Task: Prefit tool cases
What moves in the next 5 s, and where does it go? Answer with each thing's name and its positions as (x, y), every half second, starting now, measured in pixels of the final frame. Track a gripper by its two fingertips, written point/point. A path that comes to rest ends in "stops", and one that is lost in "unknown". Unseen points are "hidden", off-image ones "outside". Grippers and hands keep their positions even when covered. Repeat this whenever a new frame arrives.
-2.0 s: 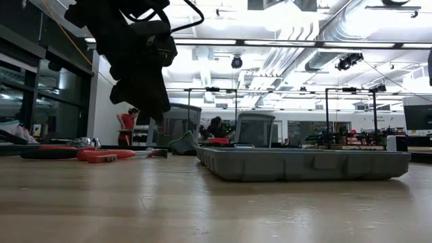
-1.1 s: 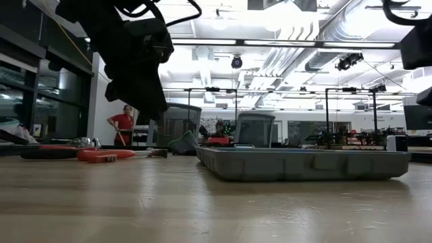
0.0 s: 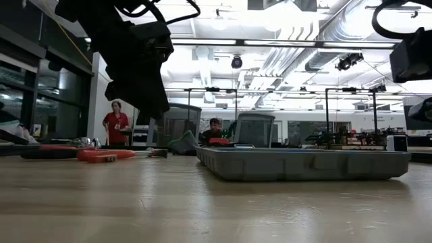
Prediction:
robot's left gripper: (161, 117)/(169, 111) (160, 118)/(168, 111) (161, 117)/(168, 111) (160, 118)/(168, 111) (160, 118)/(168, 111) (161, 118)/(168, 111) (161, 117)/(169, 110) (162, 117)/(170, 110) (164, 116)/(173, 109) (153, 156)/(166, 150) (161, 170)/(170, 166)
robot's right gripper: outside outside outside outside outside outside outside outside outside outside (400, 179)/(400, 179)

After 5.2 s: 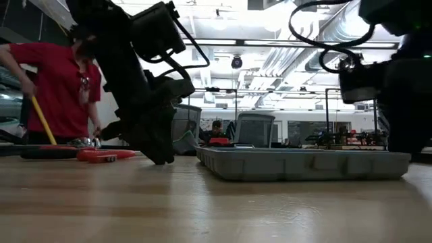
gray plastic tool case: (304, 163) (277, 163) (271, 163) stops
robot's left gripper: (167, 168)/(174, 165) (190, 167)/(194, 165) (171, 143)/(174, 142) (173, 107)/(176, 103) (168, 106)/(171, 102) (161, 115)/(165, 111) (156, 122)/(160, 118) stops
robot's right gripper: (388, 176)/(388, 176) (356, 165)/(356, 165) (360, 123)/(361, 124) (354, 60)/(351, 79) (425, 109)/(406, 121) outside outside outside outside outside outside

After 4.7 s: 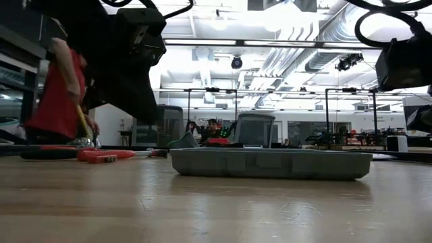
red utility knife: hidden (429, 176) (429, 177) (429, 178) (429, 178) (428, 177) (427, 175) (425, 167) (396, 137) (319, 126) (303, 128)
robot's left gripper: (155, 123)/(159, 120) (155, 123)/(158, 120) (154, 123)/(158, 120) (148, 124)/(152, 121) (148, 125)/(152, 122) (143, 128)/(147, 126) (143, 128)/(146, 126) (143, 128)/(146, 126) (144, 128)/(147, 126) (148, 125)/(151, 123) (156, 144)/(159, 142)
robot's right gripper: outside outside (423, 160)/(423, 161) outside outside outside/(424, 195) outside outside (378, 128)/(373, 132) (296, 127)/(294, 131) (260, 119)/(259, 123)

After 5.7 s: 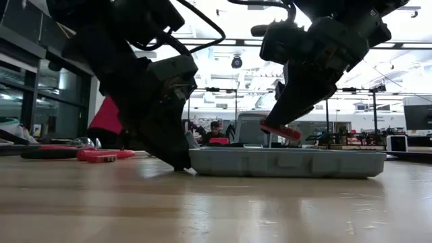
gray plastic tool case: (287, 163) (287, 163) (294, 163) (297, 164) (306, 165) stops
red utility knife: (280, 130) (280, 145) (287, 152) (289, 152) (294, 152) stops
robot's left gripper: (189, 171)/(193, 168) (190, 170)/(194, 168) (188, 171)/(192, 169) (187, 172)/(191, 170) (186, 172)/(190, 170) (194, 157)/(198, 154) (258, 115)/(258, 115) (273, 104)/(273, 104) (278, 131)/(278, 131) stops
robot's right gripper: (268, 128)/(266, 131) (267, 146)/(264, 148) (279, 158)/(275, 158) (285, 153)/(276, 157) (290, 149)/(280, 153) (303, 112)/(297, 121) (312, 101)/(312, 102) (311, 101)/(311, 101) (311, 122)/(311, 122) (310, 133)/(310, 133) (307, 134)/(307, 134)

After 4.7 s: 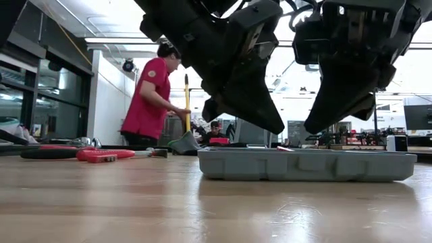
gray plastic tool case: (306, 165) (306, 165) (309, 165) (315, 165) (315, 165) (314, 165) (314, 165) (314, 165) (316, 166) (316, 166) (312, 167)
robot's left gripper: (281, 129)/(281, 129) (282, 140)/(282, 140) (282, 146)/(282, 146) (281, 159)/(281, 159) (281, 159)/(281, 159) (286, 150)/(286, 150) (288, 147)/(288, 147) (293, 141)/(293, 141) (294, 159)/(294, 159) (283, 176)/(283, 176) (277, 181)/(277, 181)
robot's right gripper: (309, 132)/(309, 132) (302, 136)/(302, 136) (305, 149)/(305, 149) (304, 153)/(304, 153) (302, 155)/(302, 155) (303, 159)/(303, 159) (307, 163)/(307, 163) (307, 164)/(307, 164) (309, 166)/(309, 166) (309, 166)/(309, 166) (309, 183)/(309, 183)

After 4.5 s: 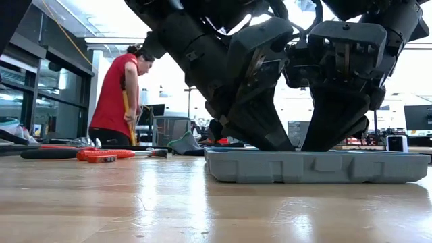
gray plastic tool case: (316, 166) (312, 167) (309, 166) (307, 166) (306, 166) (310, 167) (315, 168) (315, 168) (309, 167) stops
robot's left gripper: (283, 176)/(283, 176) (277, 181)/(277, 181) (275, 149)/(275, 149) (247, 142)/(247, 142) (282, 133)/(282, 133) (278, 163)/(278, 163) (284, 170)/(284, 170) (284, 163)/(284, 163) (255, 133)/(255, 133) (249, 164)/(249, 164) (256, 176)/(256, 176)
robot's right gripper: (309, 166)/(309, 166) (309, 183)/(309, 183) (308, 182)/(308, 182) (312, 184)/(312, 184) (312, 184)/(312, 184) (312, 184)/(312, 184) (310, 171)/(310, 171) (313, 184)/(313, 184) (303, 163)/(303, 163) (291, 152)/(291, 152) (300, 167)/(300, 167)

